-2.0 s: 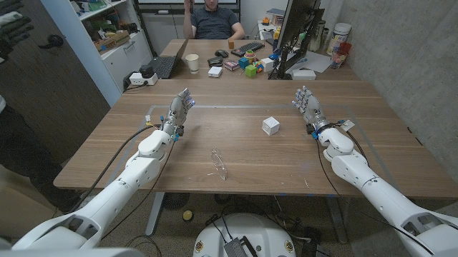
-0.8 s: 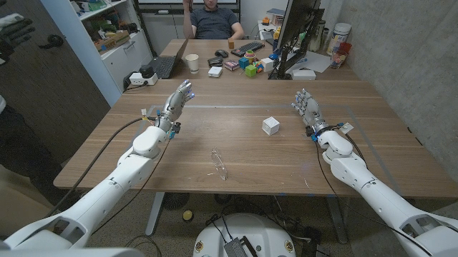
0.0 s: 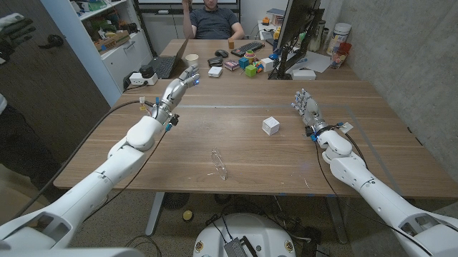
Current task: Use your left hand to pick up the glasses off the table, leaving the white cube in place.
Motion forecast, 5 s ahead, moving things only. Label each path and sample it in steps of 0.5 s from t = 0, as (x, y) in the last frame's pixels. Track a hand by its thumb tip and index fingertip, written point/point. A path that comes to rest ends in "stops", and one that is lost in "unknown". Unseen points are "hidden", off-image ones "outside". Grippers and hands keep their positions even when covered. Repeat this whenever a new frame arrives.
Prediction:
left robot hand: (199, 76)/(196, 65) (208, 75)/(208, 61) (220, 76)/(222, 59) (232, 83)/(239, 63) (240, 92)/(252, 70) (246, 101)/(261, 79) (248, 111)/(266, 88) (241, 119)/(263, 96) (236, 127)/(260, 106) (230, 137)/(257, 117) (226, 146)/(252, 129)

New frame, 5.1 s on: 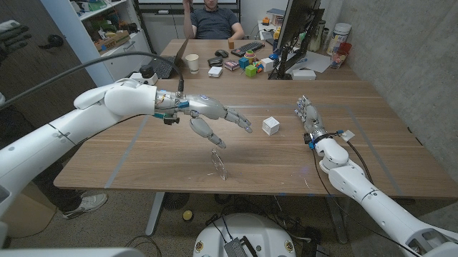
left robot hand: (225, 147)/(251, 131) (220, 151)/(246, 138) (216, 155)/(240, 144) (214, 157)/(237, 148) (214, 157)/(236, 147) (215, 157)/(237, 147) (215, 161)/(237, 152) (214, 165)/(236, 157) (214, 169)/(235, 162) (212, 170)/(234, 166) (211, 171)/(233, 170)
gloved human hand: (19, 24)/(29, 28) (19, 25)/(29, 30) (20, 27)/(29, 31) (22, 28)/(31, 32) (25, 30)/(34, 34) (26, 30)/(35, 35) (24, 30)/(33, 34) (23, 29)/(32, 32) (21, 27)/(31, 31) stops

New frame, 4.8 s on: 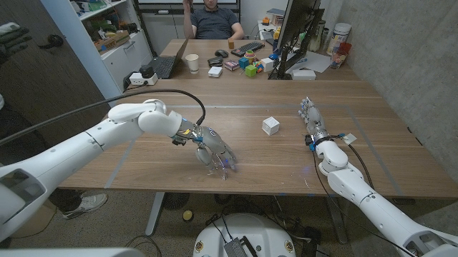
clear-framed glasses: (219, 164) (219, 164) (218, 165) (218, 163) (218, 162) (218, 161) (218, 153) (220, 145) (220, 138) (220, 131) (220, 126)
left robot hand: (211, 170)/(234, 168) (212, 172)/(232, 173) (218, 171)/(225, 175) (217, 169)/(223, 173) (217, 167)/(222, 171) (217, 166)/(220, 169) (218, 158)/(222, 163) (219, 150)/(222, 154) (220, 142)/(222, 148) (219, 136)/(221, 142) (219, 130)/(221, 136)
gloved human hand: (19, 26)/(29, 30) (17, 27)/(26, 31) (15, 26)/(25, 31) (15, 26)/(25, 30) (16, 25)/(26, 29) (16, 25)/(26, 29) (15, 24)/(25, 28) (14, 23)/(24, 27) (13, 23)/(23, 27) (11, 21)/(21, 26) (9, 21)/(19, 26)

